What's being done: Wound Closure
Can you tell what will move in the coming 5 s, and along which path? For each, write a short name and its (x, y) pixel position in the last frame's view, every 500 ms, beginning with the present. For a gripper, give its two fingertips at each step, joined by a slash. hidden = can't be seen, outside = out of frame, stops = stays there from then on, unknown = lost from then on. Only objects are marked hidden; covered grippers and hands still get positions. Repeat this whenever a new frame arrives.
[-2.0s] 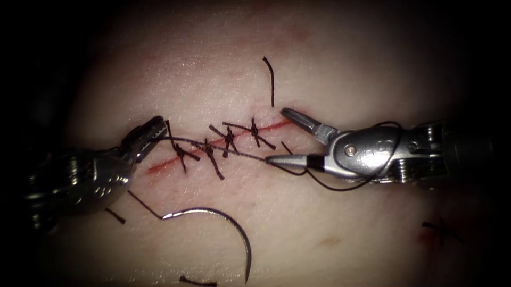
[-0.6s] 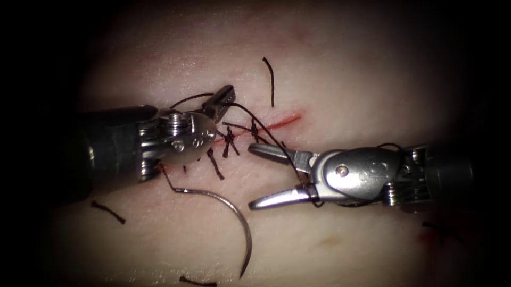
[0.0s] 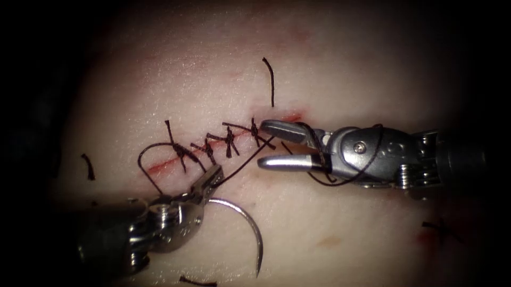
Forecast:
curved suture needle: (238, 221) (234, 231) (233, 231) (220, 215) (206, 198) (187, 181) (155, 162) (119, 141) (98, 130) hidden hidden
long black suture thread: (262, 151) (260, 159) (259, 164) (241, 136) (223, 108) (207, 90) (196, 87) (195, 83) (200, 83) (197, 88) (194, 94)
left gripper: (216, 166)/(222, 172) (228, 188)/(232, 195) (234, 210)/(240, 217) (193, 137)/(198, 144) (152, 64)/(157, 70) (118, 17)/(122, 23) (95, 14)/(99, 20) (89, 13)/(93, 19) (94, 12)/(98, 17) (90, 17)/(94, 22) (86, 22)/(90, 27)
right gripper: (261, 126)/(259, 163) (271, 97)/(259, 128) (286, 69)/(257, 113) (278, 80)/(258, 109) (270, 90)/(260, 105) (267, 104)/(262, 111) (274, 121)/(269, 130) (283, 132)/(279, 140) (287, 139)/(283, 147) (287, 146)/(283, 154) (287, 154)/(283, 162)

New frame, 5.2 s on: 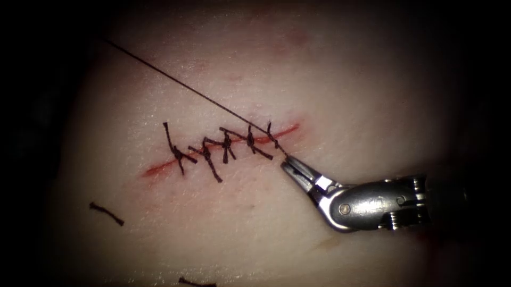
curved suture needle: hidden hidden hidden hidden hidden hidden hidden (111, 196) (119, 199) (124, 199) (124, 199)
long black suture thread: (193, 96) (198, 96) (203, 97) (201, 142) (196, 198) (212, 190) (233, 166) (243, 141) (236, 118) (232, 111) (233, 116)
black thread scrap: (107, 214) (108, 213) (108, 212) (109, 212) (109, 212) (108, 216) (107, 221) stops
left gripper: (85, 24)/(89, 30) (82, 35)/(86, 41) (80, 46)/(84, 52) (79, 83)/(82, 89) (77, 126)/(81, 132) (112, 124)/(117, 132) (156, 111)/(163, 120) (186, 88)/(194, 97) (189, 53)/(197, 61) (181, 34)/(189, 42) (171, 35)/(179, 42)
right gripper: (287, 157)/(283, 165) (289, 160)/(284, 168) (291, 162)/(286, 170) (301, 169)/(286, 195) (312, 178)/(287, 227) (298, 153)/(279, 192) (278, 120)/(270, 141) (254, 105)/(253, 115) (236, 131)/(238, 141) (249, 166)/(255, 176) (278, 186)/(287, 194)

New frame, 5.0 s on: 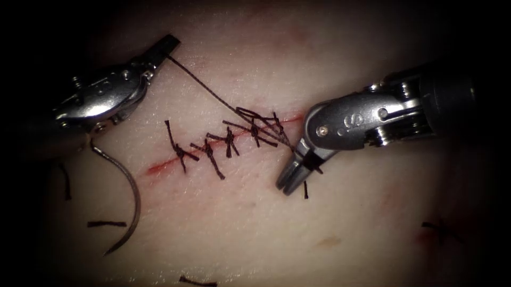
curved suture needle: (124, 199) (125, 203) (125, 203) (133, 228) (137, 248) (140, 266) (142, 281) hidden hidden hidden hidden
long black suture thread: (233, 116) (233, 125) (235, 128) (216, 156) (230, 164) (252, 167) (268, 169) (267, 171) (267, 172) (259, 170) (242, 167)
left gripper: (171, 35)/(179, 42) (156, 37)/(164, 44) (155, 48)/(163, 55) (156, 151)/(164, 159) outside outside outside outside outside outside outside
right gripper: (278, 186)/(287, 194) (266, 185)/(307, 215) (269, 181)/(310, 207) (288, 166)/(300, 177) (280, 141)/(287, 148) (267, 113)/(272, 120) (255, 88)/(260, 96) (254, 82)/(258, 90) (251, 73)/(260, 94) (239, 64)/(254, 99) (220, 83)/(229, 108)

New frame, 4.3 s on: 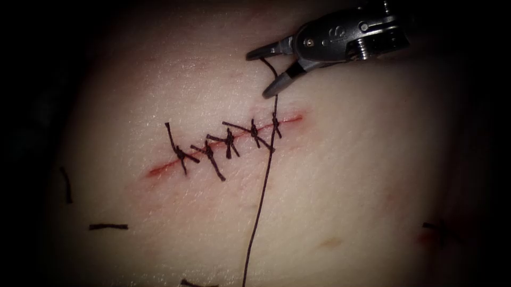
curved suture needle: hidden hidden hidden (191, 257) (188, 250) (184, 244) (185, 244) (185, 245) (185, 245) (191, 252) (201, 263)
long black suture thread: (266, 171) (249, 168) (231, 166) (214, 163) (229, 148) (244, 132) (254, 135) (260, 140) (264, 143) (264, 148) (261, 155)
left gripper: outside outside outside (205, 266)/(208, 279) (225, 213)/(228, 222) (244, 160)/(247, 165) (242, 131)/(246, 138) (244, 129)/(249, 138) (260, 157)/(266, 166) (264, 189)/(270, 199) (259, 222)/(266, 234)
right gripper: (247, 57)/(264, 96) (228, 75)/(239, 104) (209, 94)/(214, 113) (190, 113)/(188, 121) (195, 118)/(194, 127) (200, 123)/(200, 133) (227, 139)/(227, 150) (236, 133)/(235, 145) (212, 92)/(207, 106) (233, 66)/(217, 86) (284, 50)/(253, 78)

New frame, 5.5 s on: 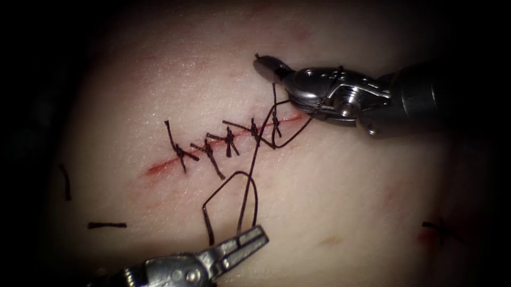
curved suture needle: (210, 267) (185, 242) (125, 220) (97, 186) (69, 151) hidden hidden hidden hidden hidden hidden
long black suture thread: (261, 154) (237, 108) (199, 98) (200, 97) (202, 96) (200, 100) (220, 81) (203, 113) (188, 141) (183, 158) (315, 164)
black thread scrap: (107, 225) (107, 225) (107, 225) (85, 201) (62, 177) hidden hidden hidden hidden hidden hidden
left gripper: (260, 227)/(267, 240) (170, 100)/(176, 113) (89, 31)/(93, 37) (84, 36)/(88, 43) (78, 41)/(82, 48) (78, 45)/(82, 51) (92, 22)/(96, 28) (62, 116)/(66, 122) (38, 195)/(41, 202) (36, 216)/(39, 222) outside
right gripper: (259, 58)/(255, 64) (264, 69)/(260, 76) (274, 88)/(270, 96) (283, 111)/(279, 118) (292, 133)/(288, 140) (295, 134)/(291, 141) (313, 129)/(294, 171) (289, 110)/(266, 149) (268, 92)/(241, 129) (257, 82)/(228, 120) (237, 91)/(226, 104)

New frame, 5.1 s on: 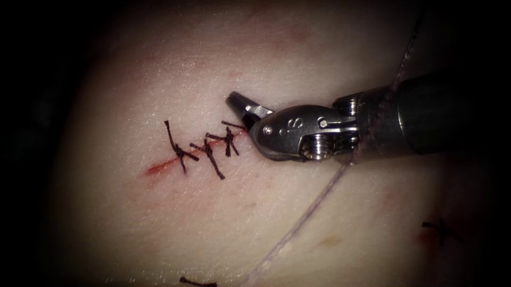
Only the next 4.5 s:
curved suture needle: hidden hidden hidden hidden (236, 269) (216, 267) (209, 266) (204, 265) stops
long black suture thread: (348, 165) (295, 143) (295, 143) (311, 182) (323, 243) (297, 246) (283, 242) (271, 237) (262, 232) (262, 232)
left gripper: outside outside outside (258, 187)/(276, 223) (256, 147)/(285, 226) (220, 161)/(230, 238) (180, 160)/(186, 231) (139, 155)/(145, 220) (117, 142)/(125, 205) (178, 132)/(193, 191)
right gripper: (233, 93)/(227, 100) (327, 98)/(299, 141) (417, 126)/(381, 164) (453, 140)/(417, 178) (420, 137)/(391, 182) (407, 141)/(379, 186) (398, 145)/(371, 190) (390, 149)/(364, 194) (384, 151)/(359, 196) (384, 149)/(358, 194)

